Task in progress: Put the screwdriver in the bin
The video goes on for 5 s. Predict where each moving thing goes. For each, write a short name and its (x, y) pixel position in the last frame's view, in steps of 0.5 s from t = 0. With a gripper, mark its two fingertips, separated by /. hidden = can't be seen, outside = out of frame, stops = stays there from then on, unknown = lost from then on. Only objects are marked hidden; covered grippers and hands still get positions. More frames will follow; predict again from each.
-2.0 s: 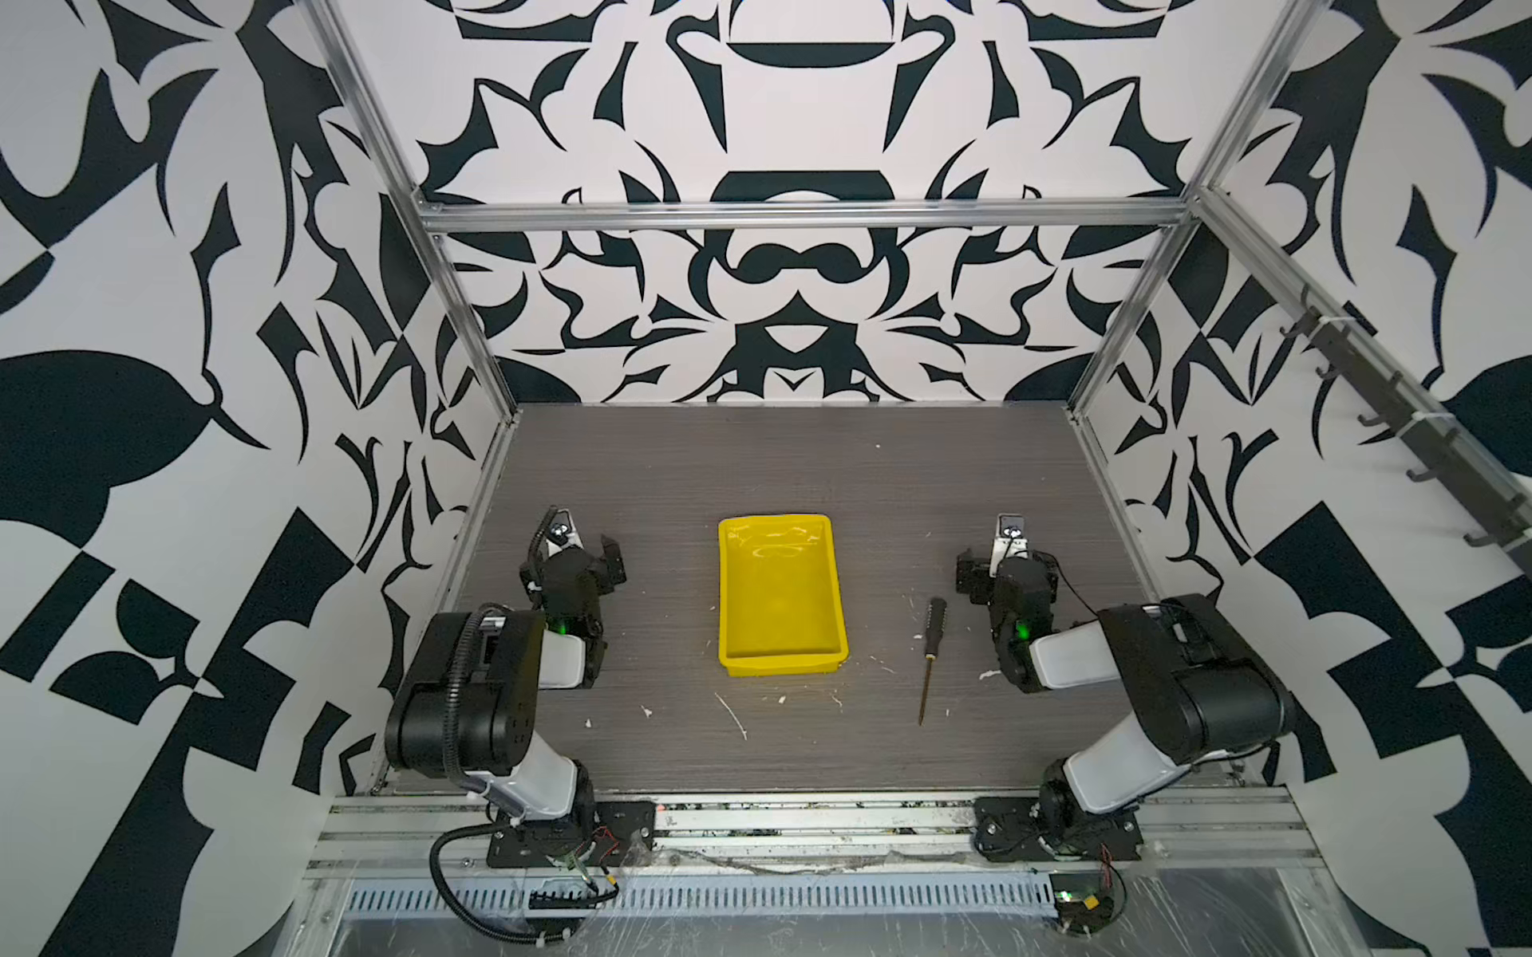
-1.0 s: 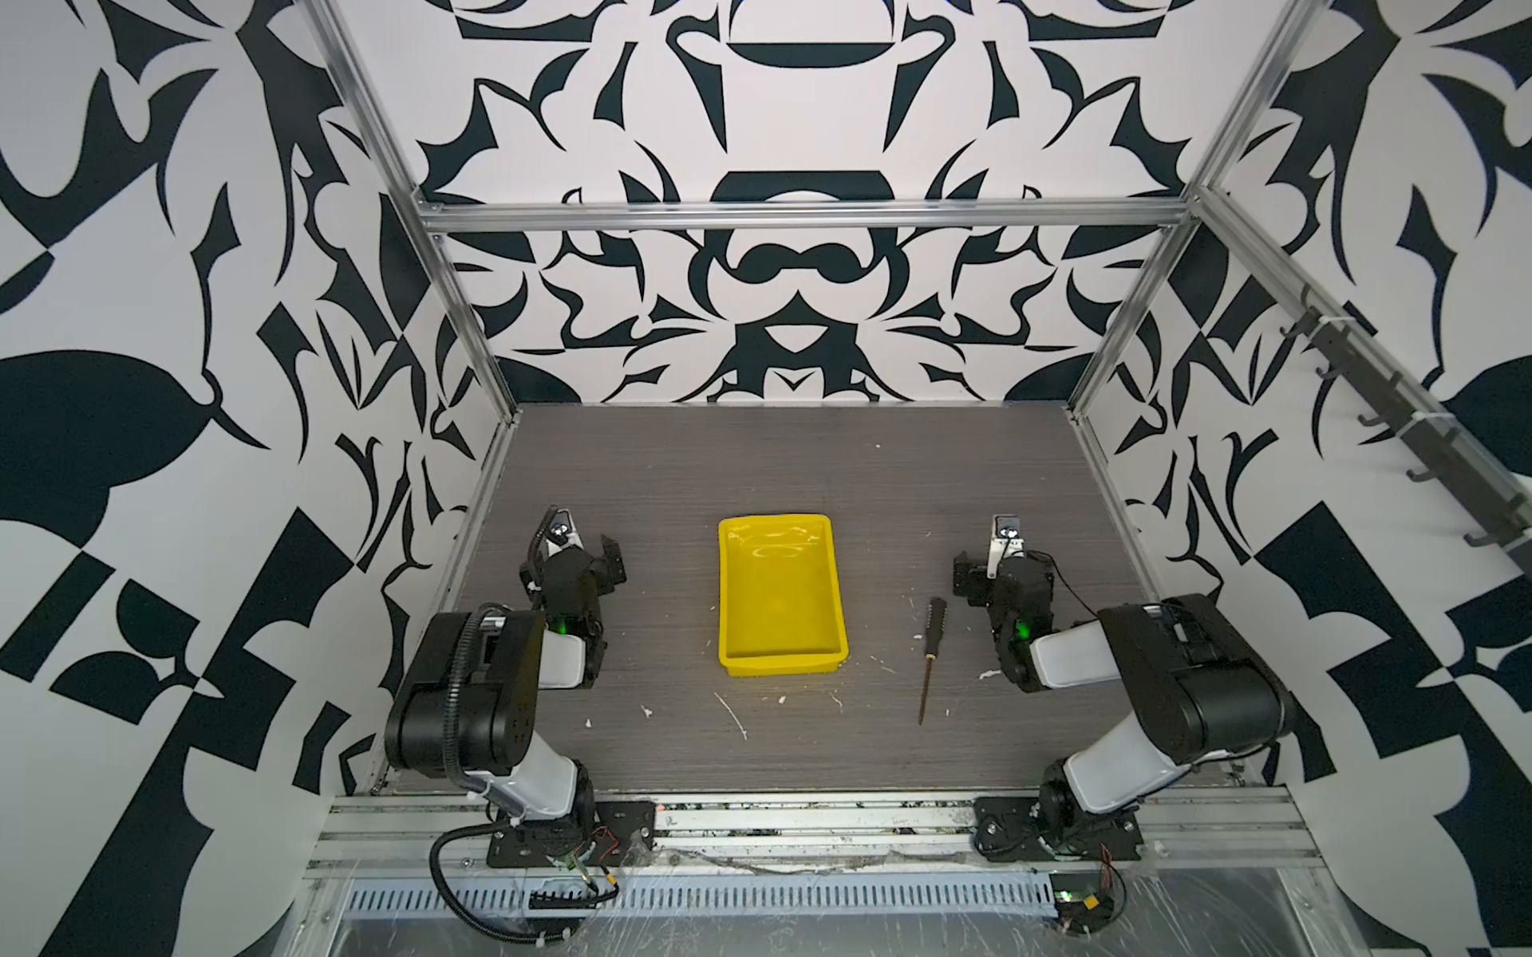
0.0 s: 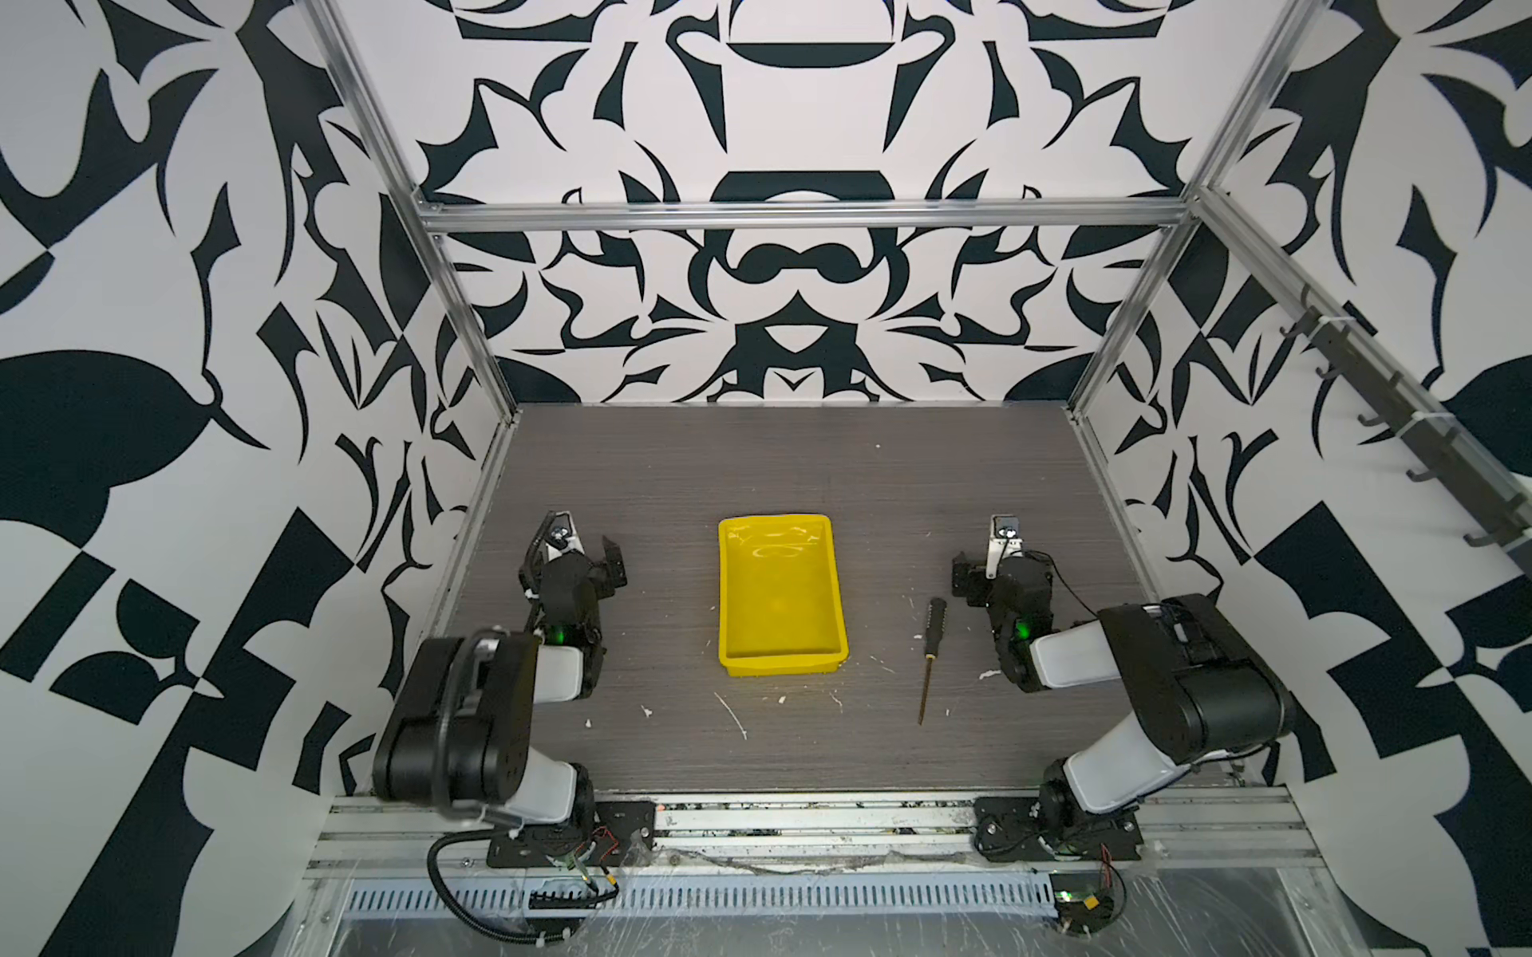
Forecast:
black-handled screwdriver: (929, 656) (929, 656) (929, 656) (929, 656) (929, 656) (929, 656) (931, 656) (931, 656) (931, 651) (888, 608) (827, 596)
left gripper: (558, 514)/(570, 512) (558, 510)/(572, 505) (556, 558)/(568, 558) (560, 597)/(572, 597) (560, 611)/(572, 611) stops
right gripper: (998, 519)/(1012, 519) (998, 519)/(1012, 519) (1020, 520)/(1034, 520) (1113, 534)/(1132, 538) (1039, 616)/(1054, 602) (948, 653)/(962, 632) (922, 636)/(948, 632) (924, 639)/(943, 636) (926, 637)/(941, 636) (881, 594)/(896, 594) (820, 585)/(834, 585)

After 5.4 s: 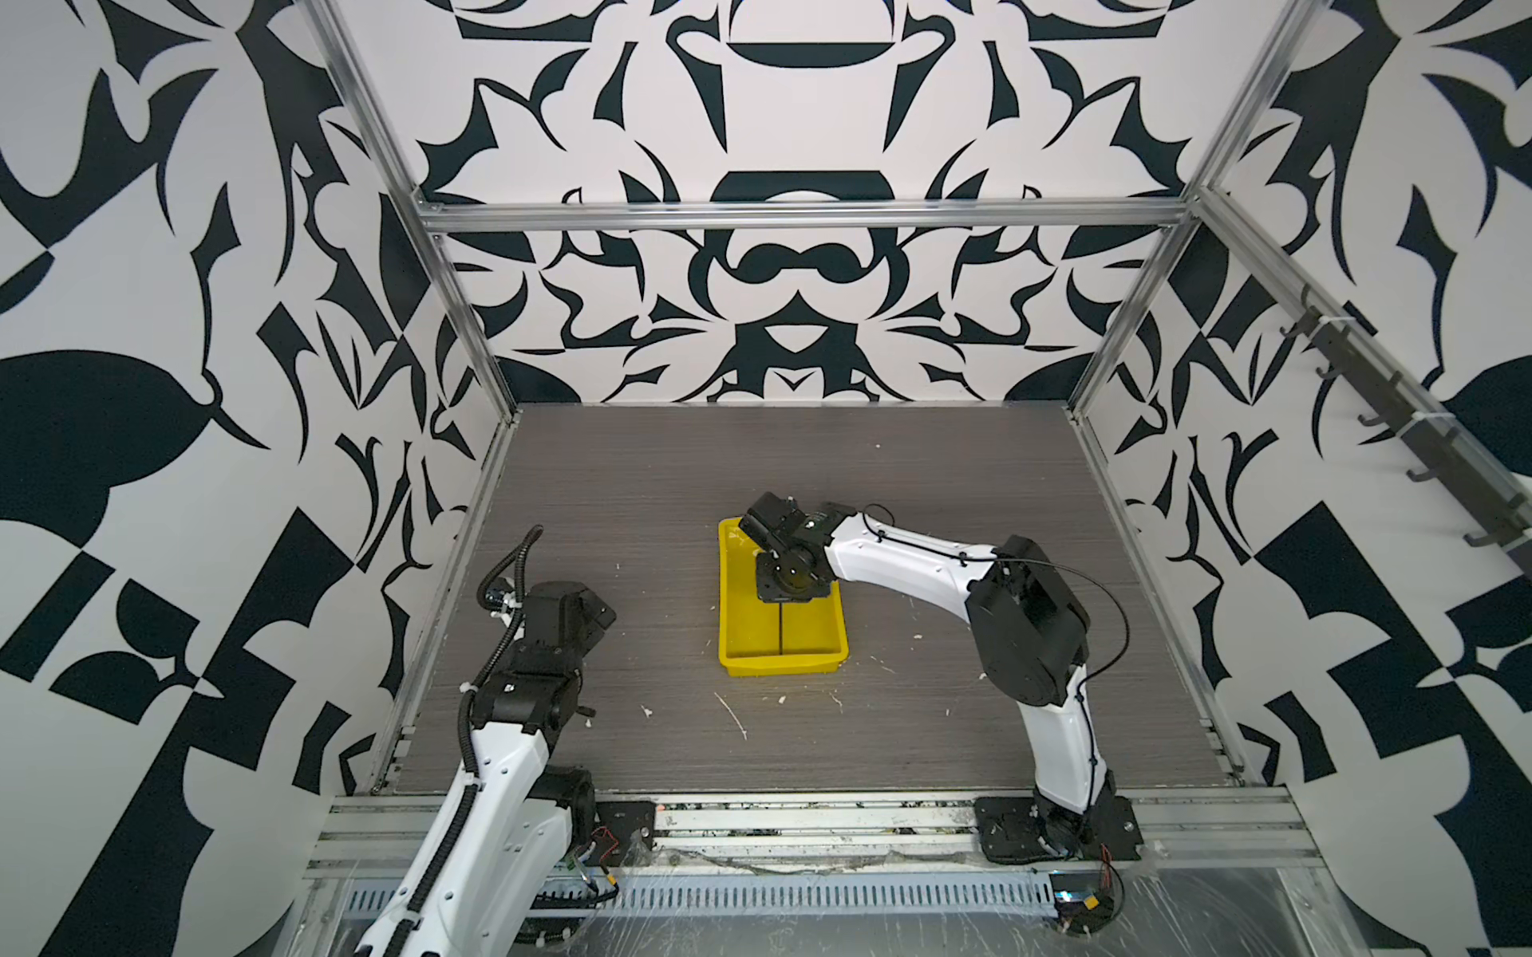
left gripper: (560, 617)/(572, 617) (560, 617)/(572, 617) (560, 617)/(572, 617) (560, 617)/(572, 617) (559, 619)/(571, 619) (558, 622)/(570, 622) (559, 620)/(571, 620) (549, 578)/(561, 576) (536, 500)/(548, 495) (546, 508)/(558, 505) (552, 511)/(564, 508)
right gripper: (773, 586)/(788, 586) (764, 584)/(786, 582) (797, 572)/(825, 569) (872, 564)/(897, 560) (938, 544)/(958, 542) (984, 517)/(999, 516) (997, 526)/(1012, 526) stops

